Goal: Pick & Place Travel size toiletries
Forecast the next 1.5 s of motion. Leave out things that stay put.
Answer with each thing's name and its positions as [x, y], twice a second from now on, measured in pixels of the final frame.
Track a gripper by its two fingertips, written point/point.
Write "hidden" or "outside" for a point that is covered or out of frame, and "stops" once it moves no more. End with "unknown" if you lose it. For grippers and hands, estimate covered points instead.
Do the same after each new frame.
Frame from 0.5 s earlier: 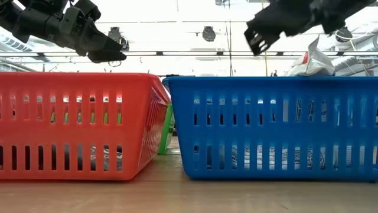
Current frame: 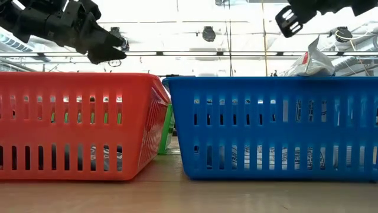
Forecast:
robot's left gripper: [129, 55]/[124, 44] [107, 36]/[91, 19] [91, 54]/[74, 38] [95, 54]/[77, 39]
robot's right gripper: outside [302, 16]/[296, 21] [316, 9]/[309, 14] [309, 38]/[304, 42]

